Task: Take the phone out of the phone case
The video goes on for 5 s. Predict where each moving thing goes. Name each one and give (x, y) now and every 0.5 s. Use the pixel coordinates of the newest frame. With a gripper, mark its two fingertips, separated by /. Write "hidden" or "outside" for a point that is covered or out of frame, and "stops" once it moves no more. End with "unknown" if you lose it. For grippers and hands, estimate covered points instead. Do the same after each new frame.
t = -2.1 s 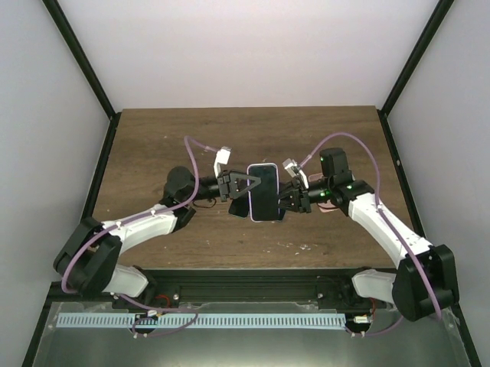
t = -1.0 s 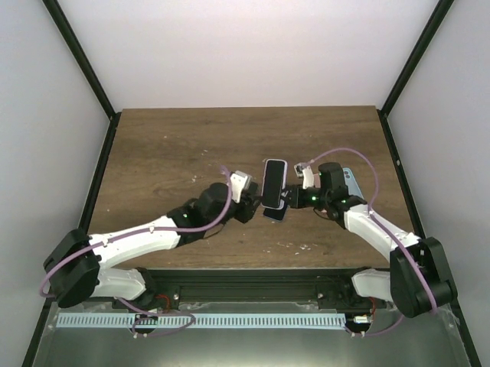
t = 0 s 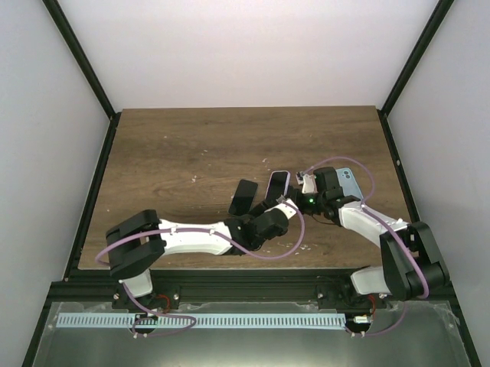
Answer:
black phone: (276, 189) (276, 189) (276, 189) (276, 188) (276, 188) (265, 178) (244, 176) (225, 189) (218, 193) stops
lavender phone case: (277, 189) (277, 189) (277, 189) (277, 188) (281, 188) (291, 180) (300, 178) (302, 177) (302, 177) (302, 170) (301, 159)
robot's left gripper: (271, 201)/(281, 213) (273, 200)/(282, 211) (269, 197)/(278, 208) (273, 201)/(275, 204) (273, 200)/(274, 201) (268, 190)/(270, 191) (228, 189)/(229, 190) (222, 200)/(223, 201) (219, 202)/(219, 203) (217, 201)/(222, 206) (214, 197)/(224, 205)
robot's right gripper: (279, 202)/(280, 202) (279, 202)/(280, 202) (280, 200)/(280, 201) (279, 198)/(279, 198) (279, 197)/(280, 197) (291, 191)/(292, 192) (302, 186)/(302, 186) stops

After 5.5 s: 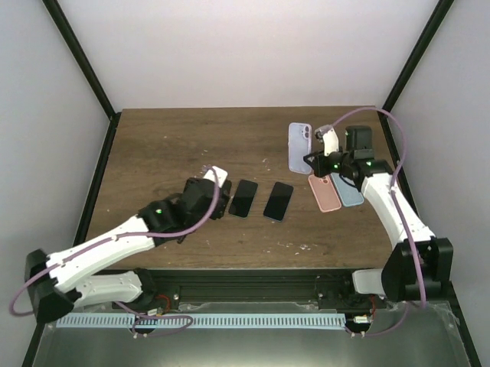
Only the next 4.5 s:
lavender phone case: (299, 148) (302, 183) (316, 178) (327, 176) (316, 187) stops
pink phone case: (325, 192) (325, 192) (328, 191) (341, 187) stops
light blue phone case: (347, 187) (347, 187) (348, 187) (360, 183) (362, 183) (362, 183) (362, 183) hidden hidden hidden
robot's left gripper: (204, 181)/(225, 193) (190, 183)/(213, 194) (191, 183)/(213, 194) (191, 183)/(213, 194) (191, 184)/(213, 194) (191, 184)/(213, 194) (190, 183)/(213, 194) (165, 166)/(196, 173) (156, 172)/(187, 177) (154, 172)/(186, 172)
robot's right gripper: (305, 159)/(306, 158) (309, 190)/(310, 190) (323, 185)/(324, 184) (336, 177)/(337, 177) (323, 194)/(323, 194) (322, 193)/(328, 193) (328, 173)/(336, 171) (324, 156)/(352, 146) (325, 157)/(351, 155) (322, 158)/(348, 155)

